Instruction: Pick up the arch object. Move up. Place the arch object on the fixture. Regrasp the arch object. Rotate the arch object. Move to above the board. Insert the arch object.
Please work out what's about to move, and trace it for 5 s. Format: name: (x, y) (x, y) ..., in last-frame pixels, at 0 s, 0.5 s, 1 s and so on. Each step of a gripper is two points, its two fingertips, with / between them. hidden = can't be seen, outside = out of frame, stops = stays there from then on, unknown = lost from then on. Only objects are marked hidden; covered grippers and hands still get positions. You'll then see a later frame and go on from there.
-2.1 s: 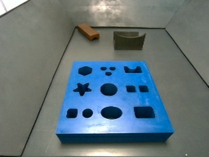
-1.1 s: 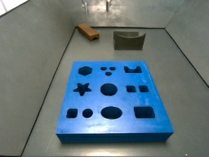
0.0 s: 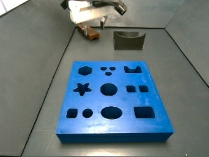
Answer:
brown arch block: (88, 32) (88, 32) (89, 32) (90, 32) (90, 29) (89, 24) (89, 17) (89, 8) (90, 0) (100, 0) (110, 2)
gripper: (102, 31)/(88, 35) (101, 33)/(88, 38) (98, 35)/(91, 38) (98, 35)/(92, 37) (98, 35)/(92, 37) (98, 29)/(92, 31) (99, 21)/(92, 23) (98, 10)/(91, 12) outside (107, 2)/(98, 4) (116, 6)/(106, 7)

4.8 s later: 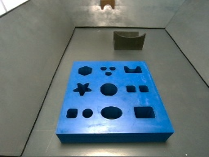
brown arch block: (107, 1) (114, 4) (120, 5) (127, 6) (132, 7) (131, 10) (131, 15) (130, 27) (130, 31) stops
gripper: (113, 5)/(103, 6) (120, 7)/(110, 8) (129, 7)/(118, 7) (136, 7)/(125, 8) (140, 7)/(129, 7) (140, 6)/(129, 6) (139, 12)/(128, 12) (137, 28)/(127, 28) (136, 32)/(127, 32) (143, 30)/(121, 30) (148, 12)/(124, 12)

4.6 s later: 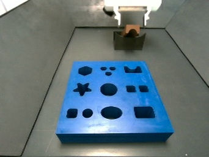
gripper: (144, 26)/(122, 26) (148, 9)/(124, 9) outside outside outside outside outside outside outside (147, 7)/(124, 6) (144, 24)/(123, 24)

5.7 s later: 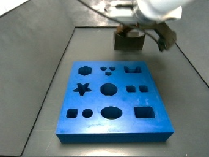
brown arch block: (126, 27) (120, 7) (107, 2) (95, 0) (98, 0) (98, 1) (95, 3) (93, 4) stops
gripper: (133, 26)/(124, 26) (125, 7)/(115, 7) outside outside outside outside outside outside outside outside outside

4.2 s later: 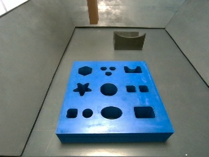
brown arch block: (92, 4) (92, 4) (92, 4) (92, 4) (92, 3) (91, 8) (91, 18) (92, 26) (92, 29) stops
gripper: outside outside outside outside outside outside (87, 9)/(97, 9) (88, 21)/(98, 21) (88, 21)/(98, 21) (82, 21)/(103, 21) (81, 5)/(104, 5)

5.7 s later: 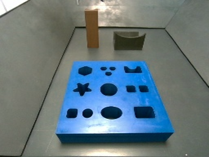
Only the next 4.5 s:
gripper: (80, 5)/(102, 2) (82, 6)/(100, 1) (85, 7)/(97, 1) (89, 7)/(93, 0) (93, 7)/(89, 0) (97, 7)/(86, 1) (100, 6)/(83, 2) (102, 5)/(81, 3) (102, 4)/(80, 4) (102, 17)/(81, 16)

